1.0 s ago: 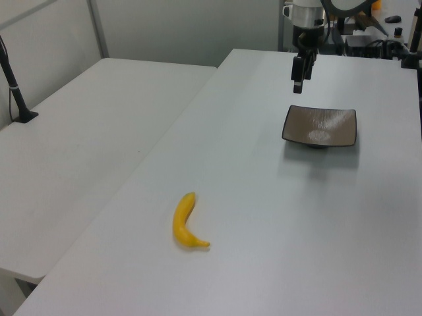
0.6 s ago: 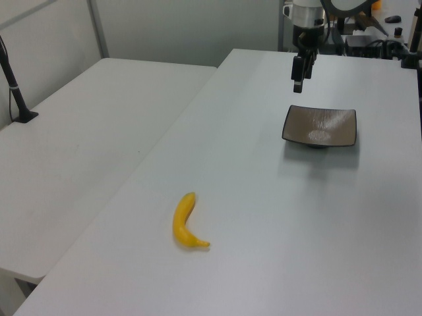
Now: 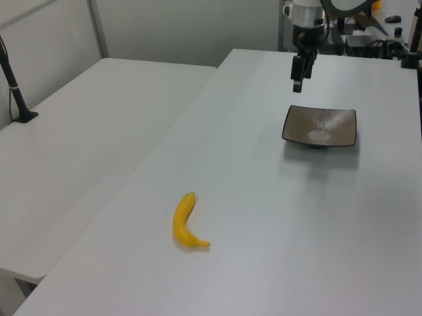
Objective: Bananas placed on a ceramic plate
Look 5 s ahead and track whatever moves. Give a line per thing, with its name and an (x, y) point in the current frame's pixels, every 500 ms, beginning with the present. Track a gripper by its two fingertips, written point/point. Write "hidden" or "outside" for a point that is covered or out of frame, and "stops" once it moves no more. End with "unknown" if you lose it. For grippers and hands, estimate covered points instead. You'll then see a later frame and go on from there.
yellow banana: (183, 224) (183, 224) (183, 224) (183, 224) (183, 224) (183, 224) (183, 224) (184, 224) (190, 224) (195, 218) (197, 201)
gripper: (306, 79)/(297, 92) (305, 82)/(295, 95) (294, 90)/(278, 99) (271, 113)/(248, 116) (245, 140)/(217, 139) (222, 164)/(192, 160) (201, 186)/(171, 179) (198, 212)/(169, 207) (186, 212)/(175, 210) (185, 211)/(174, 209) (182, 190)/(172, 189)

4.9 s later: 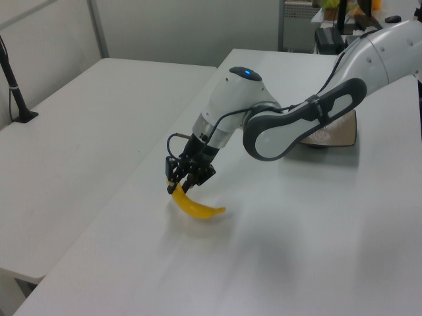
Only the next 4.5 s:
yellow banana: (192, 205) (215, 182) (249, 149) (286, 120) (314, 96) (320, 113) (319, 129) stops
gripper: (181, 194)/(170, 192) (200, 172)/(190, 172) (236, 143)/(227, 146) (273, 120)/(266, 125) (308, 98)/(304, 104) (320, 88)/(312, 103) (314, 89)/(306, 104) (293, 78)/(283, 91) (309, 91)/(301, 106) (316, 76)/(306, 90)

